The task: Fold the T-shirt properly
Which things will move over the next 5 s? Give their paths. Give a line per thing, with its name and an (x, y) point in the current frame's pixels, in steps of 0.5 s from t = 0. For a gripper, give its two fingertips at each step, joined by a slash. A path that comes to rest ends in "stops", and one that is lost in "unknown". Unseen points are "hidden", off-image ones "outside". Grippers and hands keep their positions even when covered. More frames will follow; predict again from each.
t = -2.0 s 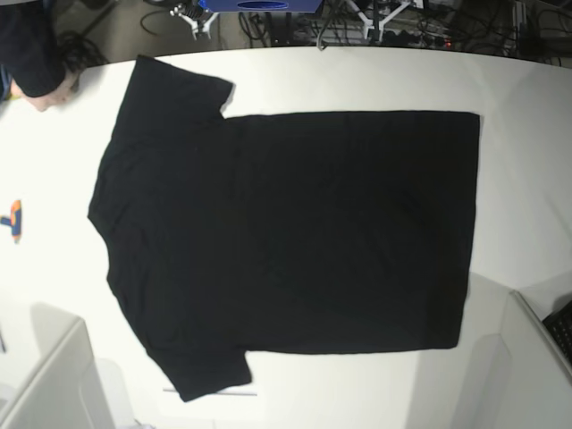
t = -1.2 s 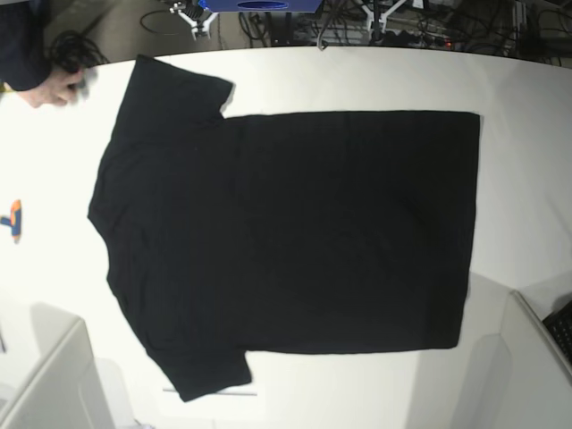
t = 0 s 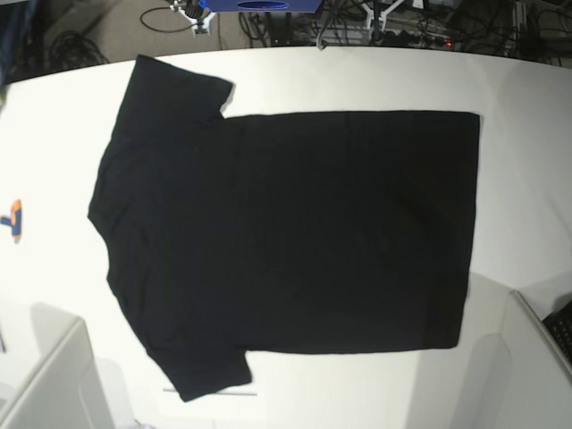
robot's left gripper: outside outside outside outside (429, 11)/(429, 11) (430, 25)/(429, 25) (429, 30)/(429, 30) (476, 70)/(476, 70) (525, 75)/(508, 81) (527, 86)/(513, 91) (501, 85)/(480, 93)
robot's right gripper: outside outside outside outside (138, 6)/(138, 6) (114, 47)/(114, 47) (105, 130)/(102, 128) (128, 147)/(107, 130) (125, 134)/(107, 115) (135, 119)/(117, 104) (143, 122)/(128, 110)

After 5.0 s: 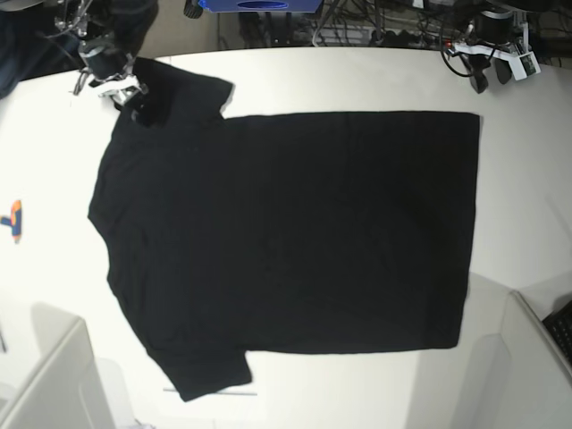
black T-shirt: (280, 229) (280, 229) (280, 229) (280, 229) (280, 229) (280, 229) (280, 227) (281, 222) (273, 216) (268, 210) (266, 212)
robot's left gripper: (501, 85)/(480, 93) (494, 84)/(473, 96) (484, 100)/(465, 115) (493, 110)/(478, 128) (483, 122)/(468, 140) (466, 129)/(455, 140) (459, 134)/(459, 135) (460, 122)/(459, 123) (447, 125)/(446, 125) (446, 117)/(445, 117) (444, 127)/(443, 127)
robot's right gripper: (143, 122)/(128, 110) (138, 117)/(133, 113) (137, 112)/(137, 111) (138, 111)/(138, 110) (138, 110)/(138, 110) (138, 110)/(138, 110) (138, 110)/(138, 110) (139, 104)/(139, 103) (110, 105)/(109, 105) (111, 92)/(110, 92) (103, 127)/(103, 127)

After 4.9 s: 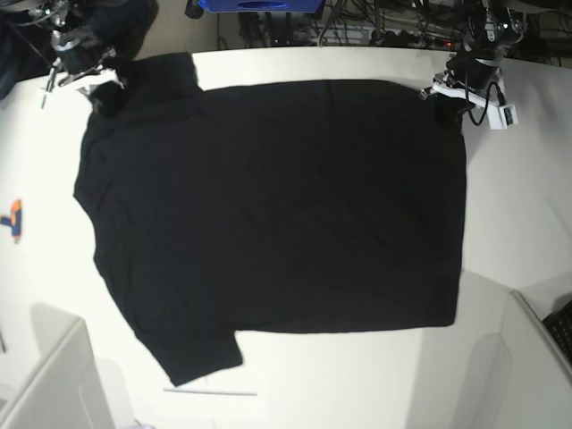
black T-shirt: (266, 211) (265, 216) (267, 219) (267, 223) (269, 241) (271, 254) (272, 257) stops
robot's left gripper: (445, 128)/(444, 128) (441, 141)/(440, 141) (459, 119)/(458, 119) (455, 135)/(454, 135) (460, 164)/(459, 165) (467, 188)/(467, 188) (469, 193)/(469, 193) (461, 213)/(461, 214) (460, 217)/(460, 218) (481, 231)/(461, 263) (484, 156)/(464, 185)
robot's right gripper: (104, 120)/(104, 120) (105, 154)/(105, 154) (95, 144)/(94, 144) (93, 164)/(92, 163) (96, 211)/(96, 211) (104, 234)/(104, 233) (115, 247)/(115, 247) (115, 261)/(115, 261) (118, 263)/(109, 254) (97, 270)/(79, 257) (86, 186)/(75, 167)

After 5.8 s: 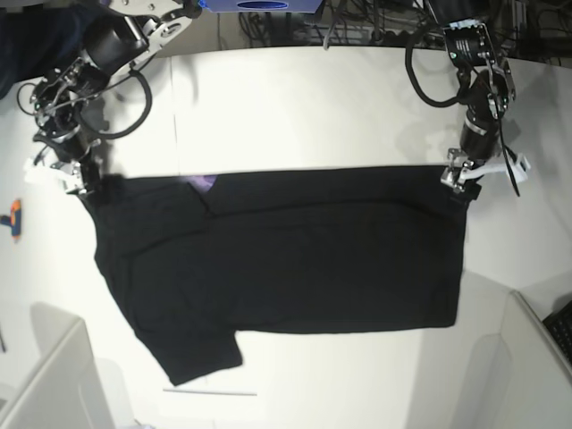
black T-shirt: (272, 261) (272, 261) (270, 244) (274, 205) (286, 176) stops
robot's left gripper: (472, 179)/(458, 208) (455, 188)/(448, 202) (442, 182)/(441, 183) (447, 129)/(446, 130) (476, 115)/(475, 116) (478, 115)/(476, 117) (547, 98)/(532, 132) (564, 131)/(552, 150) (570, 137)/(559, 160) outside/(562, 173) outside/(562, 173)
robot's right gripper: (90, 200)/(87, 180) (85, 200)/(84, 183) (74, 165)/(74, 164) (82, 125)/(81, 123) (85, 102)/(84, 100) (83, 102)/(78, 92) (52, 145)/(42, 129) (118, 273)/(101, 262) (139, 279)/(121, 269) (145, 278)/(126, 270) (143, 275)/(134, 271)

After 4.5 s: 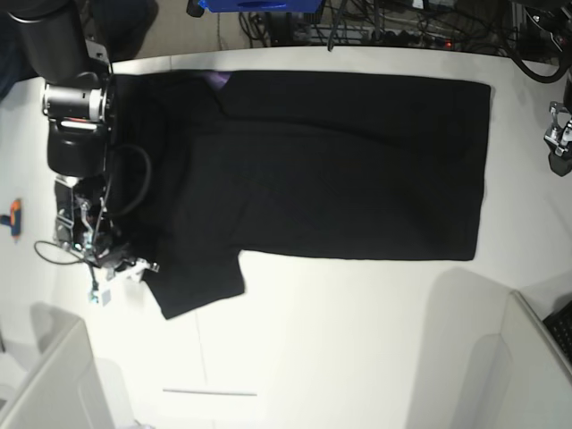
black T-shirt: (286, 174) (286, 174) (286, 174) (286, 174) (286, 174) (286, 174) (286, 174) (285, 172) (283, 167) (282, 162) (283, 150)
orange and blue hand tool: (13, 221) (13, 221) (12, 228) (9, 265) (5, 301) (3, 331) stops
robot's left gripper: outside/(562, 173) outside/(562, 173) (551, 196)/(531, 231) (500, 248)/(466, 271) (486, 260)/(450, 274) (473, 260)/(446, 270) (459, 259)/(458, 259) (462, 238)/(461, 238) (458, 237)/(457, 237) (470, 227)/(469, 227) (488, 214)/(487, 214)
robot's right gripper: (145, 278)/(126, 270) (143, 275)/(134, 271) (139, 271)/(138, 271) (140, 271)/(140, 271) (139, 271)/(139, 271) (139, 271)/(139, 271) (139, 271)/(139, 271) (131, 278)/(130, 277) (127, 270)/(127, 270) (108, 267)/(108, 267) (112, 241)/(112, 241)

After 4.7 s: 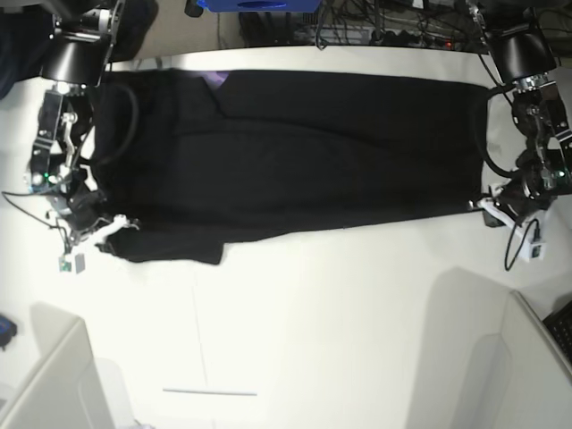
black T-shirt: (282, 156) (283, 145) (285, 134) (287, 129) (289, 126) (289, 125) (290, 124) (290, 123) (287, 139) (282, 159) (279, 175)
robot's left gripper: (487, 225)/(486, 225) (485, 198)/(483, 198) (486, 178)/(485, 178) (488, 168)/(487, 168) (493, 159)/(492, 159) (490, 145)/(489, 145) (499, 137)/(488, 136) (527, 146)/(484, 148) (475, 133)/(474, 133) (451, 165)/(451, 165) (461, 187)/(461, 187)
robot's right gripper: (110, 258)/(110, 258) (114, 230)/(114, 230) (90, 212)/(89, 212) (89, 172)/(89, 172) (99, 140)/(98, 140) (103, 135)/(103, 135) (94, 130)/(80, 124) (85, 135)/(66, 128) (128, 143)/(128, 143) (129, 176)/(129, 175) (106, 191)/(106, 191)

